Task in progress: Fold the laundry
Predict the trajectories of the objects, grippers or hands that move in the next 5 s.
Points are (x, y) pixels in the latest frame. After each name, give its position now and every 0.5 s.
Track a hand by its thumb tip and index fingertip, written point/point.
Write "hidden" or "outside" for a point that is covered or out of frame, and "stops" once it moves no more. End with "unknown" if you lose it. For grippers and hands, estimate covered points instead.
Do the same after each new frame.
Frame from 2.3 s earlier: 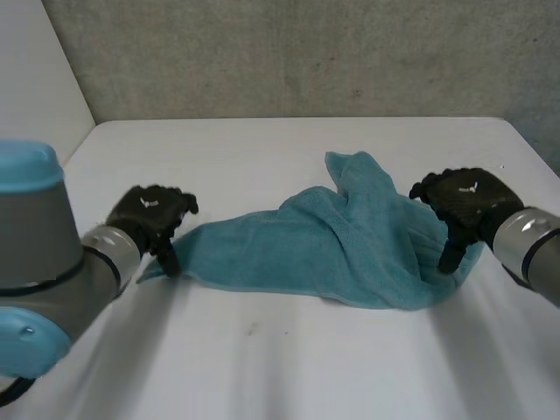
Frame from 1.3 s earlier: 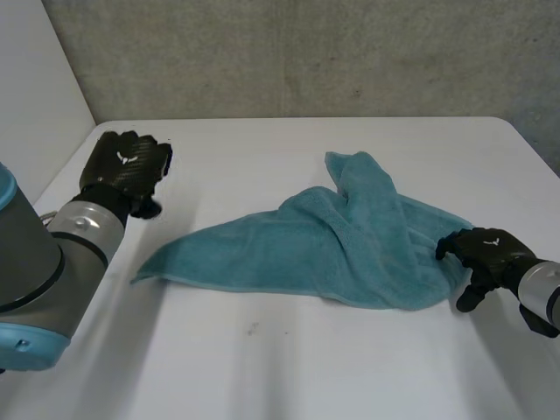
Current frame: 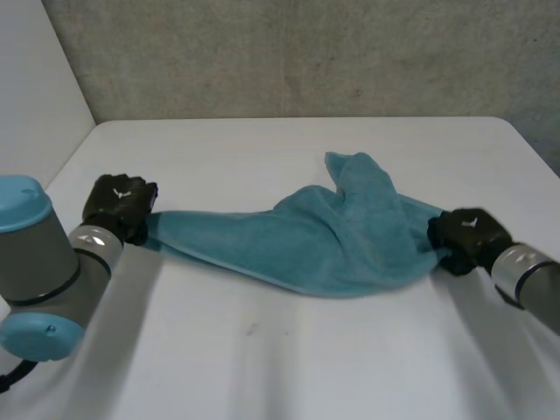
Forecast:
teal towel: (319, 234) (312, 186) (304, 137) (301, 120) (315, 207) (313, 210) (314, 221) (315, 232) (314, 233) (311, 221) (308, 209)
left robot hand: (142, 239)/(153, 199) (132, 197)/(140, 156) (123, 156)/(128, 112) (115, 141)/(117, 97) (112, 214)/(117, 175) (110, 214)/(116, 174) (101, 214)/(108, 176) (91, 214)/(100, 178) (91, 217)/(100, 182) (106, 224)/(115, 188) (120, 232)/(129, 194)
right robot hand: (446, 265)/(433, 242) (453, 217)/(439, 189) (461, 169)/(444, 135) (465, 153)/(449, 111) (461, 248)/(451, 197) (482, 284)/(464, 235) (506, 262)/(490, 222) (530, 239)/(515, 208) (534, 228)/(520, 202) (507, 235)/(493, 210) (481, 242)/(467, 218)

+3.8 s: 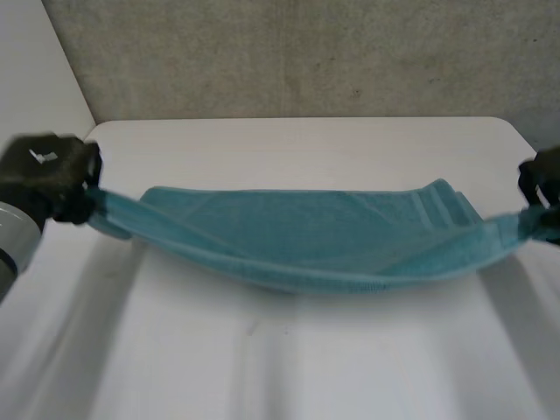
teal towel: (315, 238) (312, 226) (309, 214) (311, 212) (317, 218) (323, 224) (324, 225) (324, 223) (324, 223) (326, 222) (391, 233)
left robot hand: (86, 214)/(95, 179) (100, 222)/(109, 186) (114, 229)/(123, 192) (118, 249)/(130, 211) (129, 226)/(143, 189) (140, 203)/(156, 168) (141, 179)/(156, 125) (137, 204)/(153, 132) (137, 231)/(152, 157) (139, 236)/(154, 160) (138, 237)/(153, 162)
right robot hand: (544, 226)/(530, 199) (518, 232)/(504, 207) (492, 239)/(478, 214) (481, 259)/(462, 234) (471, 234)/(455, 207) (462, 209)/(447, 180) (484, 177)/(475, 124) (494, 204)/(484, 161) (507, 262)/(493, 226) (521, 251)/(513, 229) outside

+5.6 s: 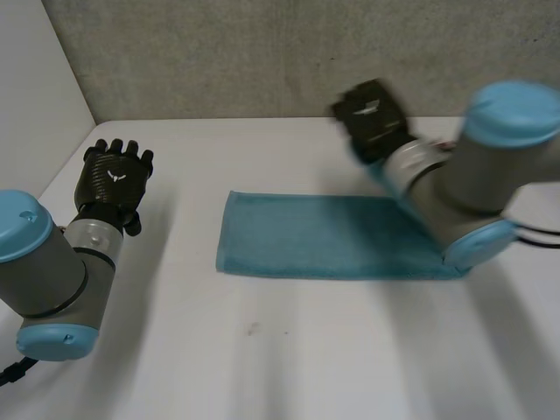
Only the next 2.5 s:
teal towel: (359, 229) (335, 235) (330, 236) (328, 237) (317, 239) (305, 241)
left robot hand: (134, 231)/(148, 153) (163, 210)/(178, 128) (247, 225)/(268, 148) (230, 239)/(248, 162) (203, 232)/(216, 149) (256, 244)/(267, 166)
right robot hand: (361, 156)/(339, 121) (317, 191)/(285, 124) (410, 254)/(394, 193) (419, 254)/(410, 223) (368, 203)/(349, 165) (334, 234)/(315, 169)

